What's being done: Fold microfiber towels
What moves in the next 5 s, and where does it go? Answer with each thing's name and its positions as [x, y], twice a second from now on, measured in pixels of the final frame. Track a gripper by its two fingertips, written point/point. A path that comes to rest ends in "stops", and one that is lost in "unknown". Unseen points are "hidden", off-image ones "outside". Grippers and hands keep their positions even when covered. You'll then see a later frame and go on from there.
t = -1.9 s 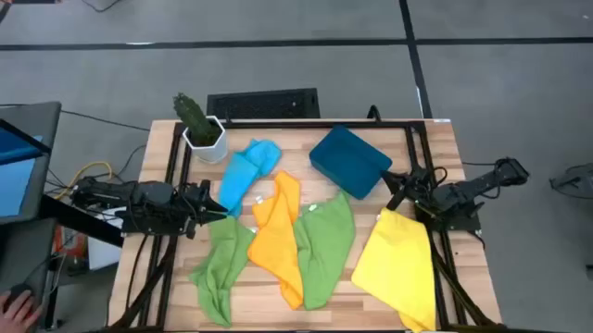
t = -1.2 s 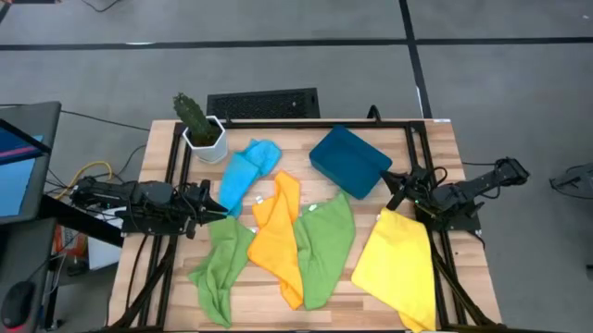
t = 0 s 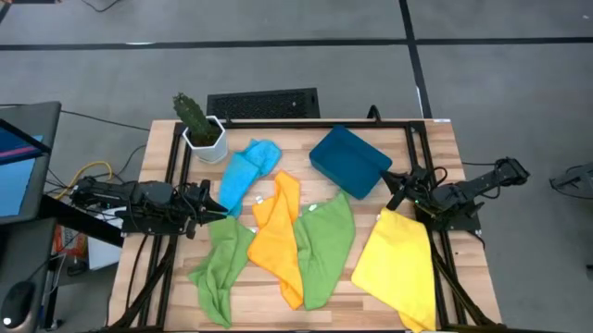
robot's left gripper: [228, 212]/[227, 217] [228, 212]/[227, 217] [228, 212]/[227, 217] [228, 212]/[227, 217] [228, 212]/[227, 217] [229, 194]/[229, 200] [225, 178]/[226, 183] [220, 168]/[222, 172] [212, 162]/[211, 171] [219, 163]/[220, 173] [245, 168]/[249, 180]
robot's right gripper: [380, 172]/[380, 171] [380, 172]/[380, 171] [380, 172]/[381, 171] [380, 172]/[380, 171] [380, 172]/[380, 171] [382, 167]/[382, 166] [383, 165]/[383, 164] [382, 166]/[382, 165] [387, 157]/[388, 156] [388, 150]/[390, 147] [349, 172]/[355, 163]

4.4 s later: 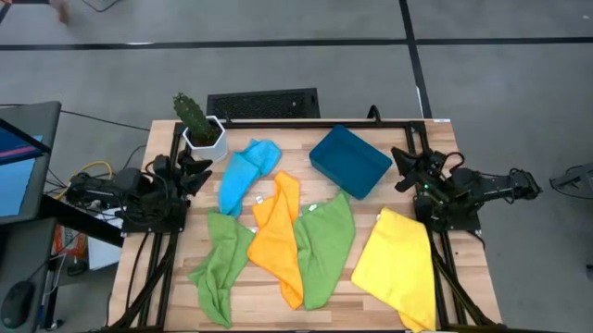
robot's left gripper: [214, 162]/[214, 171] [241, 169]/[244, 181] [249, 166]/[254, 175] [245, 171]/[250, 181] [243, 170]/[249, 179] [243, 169]/[249, 178] [242, 167]/[248, 176] [242, 167]/[248, 176] [242, 167]/[248, 176] [244, 171]/[249, 180] [251, 180]/[256, 189]
robot's right gripper: [391, 149]/[392, 148] [357, 168]/[363, 160] [312, 173]/[319, 163] [278, 171]/[285, 163] [274, 173]/[281, 166] [274, 175]/[282, 169] [276, 178]/[282, 173] [278, 174]/[280, 172] [275, 177]/[275, 177] [291, 174]/[291, 173] [297, 181]/[298, 180]

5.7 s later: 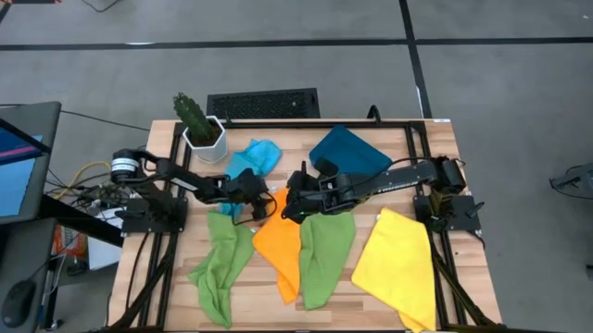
orange microfiber towel: [280, 239] [279, 236] [280, 224] [281, 189] [261, 196] [253, 199] [254, 201] [254, 201] [254, 201] [260, 196] [275, 178]
robot's left gripper: [269, 190]/[273, 200] [274, 196]/[274, 197] [265, 184]/[265, 184] [239, 160]/[239, 160] [239, 161]/[239, 161] [250, 171]/[250, 171] [248, 169]/[248, 169] [248, 167]/[248, 167] [248, 167]/[248, 167] [248, 167]/[248, 167] [247, 148]/[247, 148]
robot's right gripper: [298, 184]/[298, 182] [298, 186]/[299, 185] [313, 177]/[313, 177] [326, 176]/[326, 176] [331, 167]/[331, 166] [302, 184]/[305, 178] [288, 191]/[292, 179] [281, 195]/[285, 184] [278, 193]/[281, 186] [286, 182]/[286, 182] [314, 137]/[314, 137]

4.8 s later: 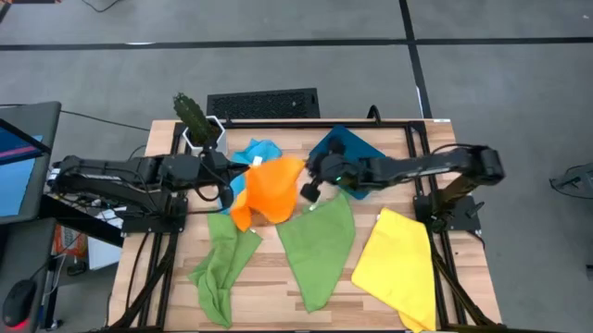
orange microfiber towel: [269, 191] [284, 160] [286, 159] [288, 174] [290, 213] [294, 229] [293, 228] [293, 225] [294, 222] stops
robot's left gripper: [249, 165]/[249, 165] [245, 127]/[245, 127] [238, 118]/[238, 118] [246, 187]/[246, 187] [250, 241]/[250, 242] [246, 260]/[246, 260] [242, 259]/[242, 259] [246, 223]/[246, 223] [250, 213]/[250, 213] [251, 211]/[251, 211] [250, 203]/[252, 211]
robot's right gripper: [302, 160]/[302, 160] [324, 115]/[324, 114] [327, 119]/[328, 118] [332, 185]/[332, 184] [338, 240]/[339, 239] [345, 268]/[345, 267] [339, 258]/[339, 257] [333, 218]/[333, 218] [331, 203]/[331, 202] [331, 196]/[332, 195] [330, 196]/[333, 189]

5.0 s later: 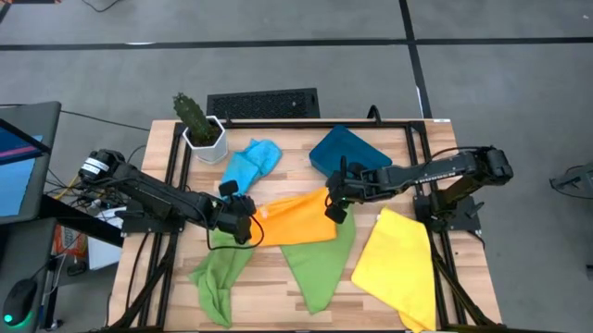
orange microfiber towel: [294, 220] [294, 220] [294, 220] [294, 220] [294, 220] [294, 220] [293, 218] [293, 216] [293, 216] [294, 216] [293, 208]
robot's left gripper: [250, 203]/[252, 211] [253, 227]/[253, 238] [257, 235]/[256, 244] [257, 236]/[256, 245] [258, 241]/[256, 251] [258, 239]/[256, 247] [256, 239]/[256, 239] [255, 237]/[255, 237] [255, 237]/[255, 237] [256, 234]/[256, 234] [252, 215]/[252, 215]
robot's right gripper: [330, 196]/[333, 189] [322, 228]/[324, 218] [325, 238]/[326, 228] [324, 244]/[324, 233] [323, 240]/[323, 233] [323, 241]/[323, 233] [323, 235]/[324, 232] [324, 233]/[324, 231] [326, 235]/[326, 229] [328, 231]/[328, 230] [332, 205]/[332, 204]

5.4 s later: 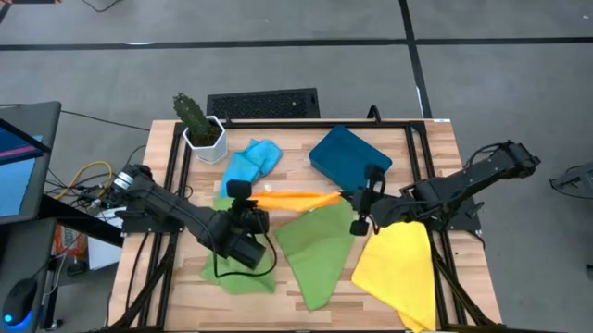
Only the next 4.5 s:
orange microfiber towel: [293, 200] [292, 189] [291, 194] [290, 212] [290, 210] [290, 205] stops
crumpled green microfiber towel: [237, 252] [240, 245] [241, 236] stops
robot's left gripper: [255, 201]/[255, 201] [245, 176]/[245, 176] [246, 201]/[246, 201] [247, 238]/[247, 239] [250, 216]/[249, 217] [250, 205]/[250, 205] [253, 201]/[253, 201] [254, 193]/[253, 202] [241, 186]/[244, 200] [238, 215]/[242, 228]
robot's right gripper: [339, 193]/[340, 193] [337, 173]/[338, 173] [333, 196]/[333, 196] [330, 227]/[330, 227] [332, 205]/[332, 204] [328, 193]/[328, 193] [329, 193]/[330, 190] [329, 193]/[330, 187] [316, 195]/[318, 187] [315, 203]/[317, 195]

